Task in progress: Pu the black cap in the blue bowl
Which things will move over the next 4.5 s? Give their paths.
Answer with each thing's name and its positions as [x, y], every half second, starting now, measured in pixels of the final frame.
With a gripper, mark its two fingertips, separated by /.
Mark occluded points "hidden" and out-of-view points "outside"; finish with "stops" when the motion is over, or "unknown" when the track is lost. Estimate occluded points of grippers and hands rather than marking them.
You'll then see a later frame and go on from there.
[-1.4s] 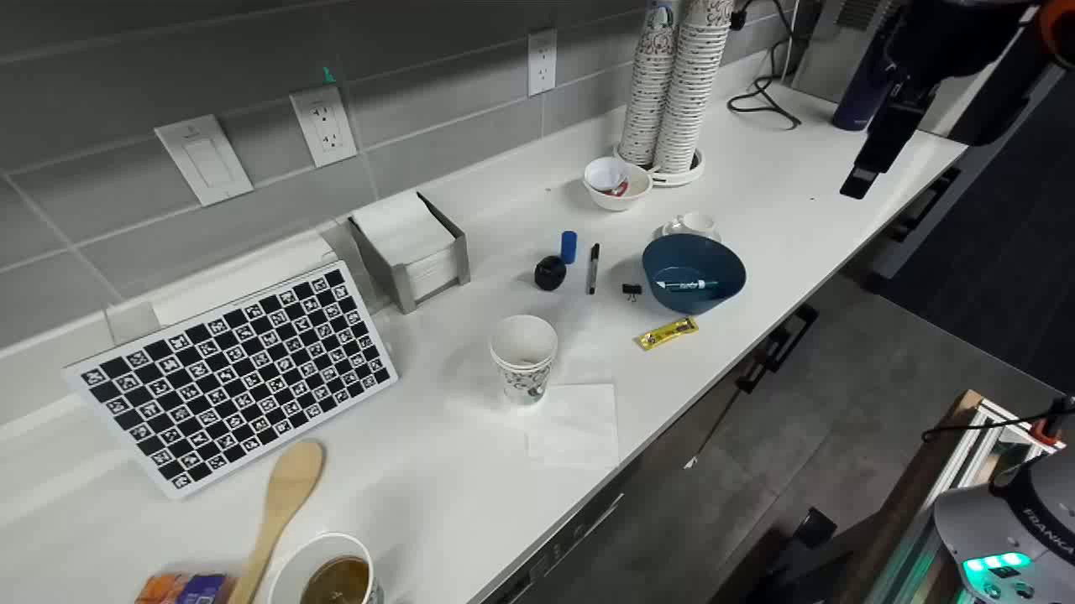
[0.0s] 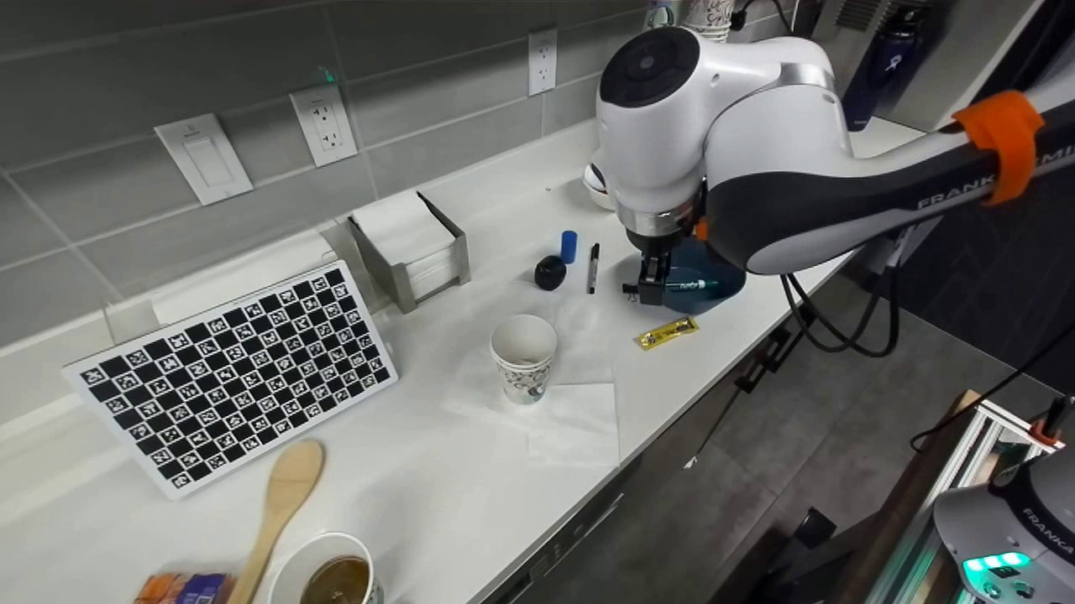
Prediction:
black binder clip: [632, 292] [632, 292] [632, 292] [632, 292] [632, 291] [632, 291] [630, 289] [622, 263] [672, 227] [687, 266]
gripper: [665, 237]/[655, 292] [635, 245]/[639, 293] [641, 256]/[646, 299] [632, 266]/[634, 296] [624, 261]/[626, 293] [629, 265]/[630, 290] [631, 280]/[631, 283] [617, 258]/[617, 259] [671, 212]/[670, 213] [714, 214]/[712, 221]

